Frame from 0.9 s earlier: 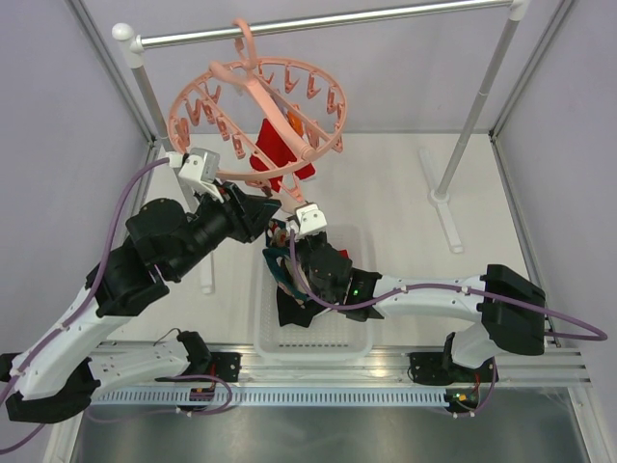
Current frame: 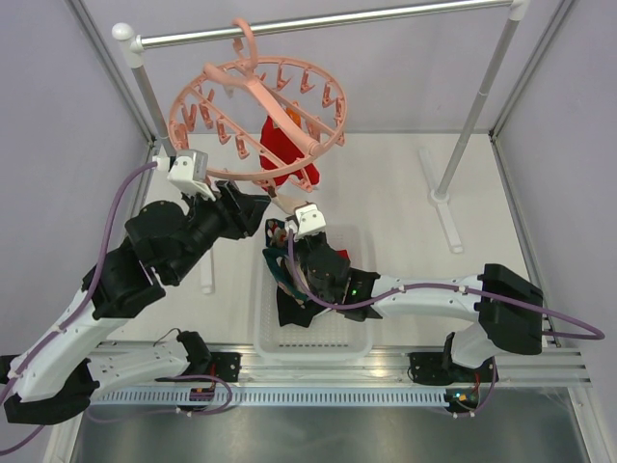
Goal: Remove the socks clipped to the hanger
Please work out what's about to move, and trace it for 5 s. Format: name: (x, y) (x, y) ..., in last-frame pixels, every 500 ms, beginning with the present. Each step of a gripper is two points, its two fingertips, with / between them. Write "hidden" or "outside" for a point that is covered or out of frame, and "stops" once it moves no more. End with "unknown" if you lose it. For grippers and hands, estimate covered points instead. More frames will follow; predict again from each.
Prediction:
beige and brown sock: (291, 205) (288, 203) (284, 202) (283, 201) (283, 200) (285, 202) (283, 203) (281, 202) (281, 199) stops
robot's left gripper: (250, 195)/(268, 196) (257, 189)/(275, 190) (252, 182)/(271, 181) (252, 180)/(269, 179) (262, 179)/(262, 179) (259, 182)/(259, 182) (262, 194)/(270, 195) (256, 189)/(276, 191) (253, 180)/(274, 179) (253, 175)/(268, 174) (255, 173)/(264, 173)

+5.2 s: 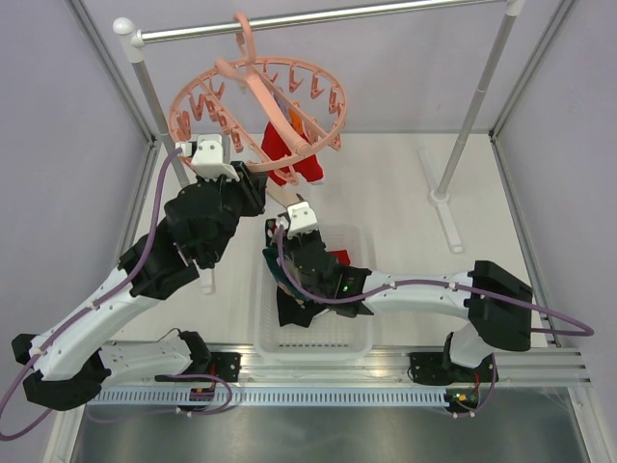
red sock: (289, 149) (285, 149) (288, 150) (286, 150) (291, 151) (298, 151) (290, 151) (288, 151) (280, 153) (282, 152) (278, 156)
beige and brown sock: (285, 197) (292, 194) (293, 196) (294, 197) (302, 207) (311, 221) (313, 242) (312, 252) stops
robot's left gripper: (255, 173)/(264, 173) (258, 173)/(266, 173) (251, 172)/(267, 172) (248, 171)/(269, 170) (250, 168)/(259, 167) (255, 167)/(255, 167) (256, 168)/(256, 168) (256, 172)/(268, 172) (257, 186)/(279, 190) (268, 220)/(287, 230) (268, 235)/(285, 246)
robot's right gripper: (295, 217)/(295, 217) (308, 213)/(308, 213) (308, 213)/(308, 213) (307, 214)/(307, 214) (306, 216)/(306, 216) (306, 217)/(306, 217) (316, 248)/(316, 248) (321, 264)/(321, 264) (312, 258)/(327, 253) (307, 256)/(336, 245) (319, 245)/(350, 234)

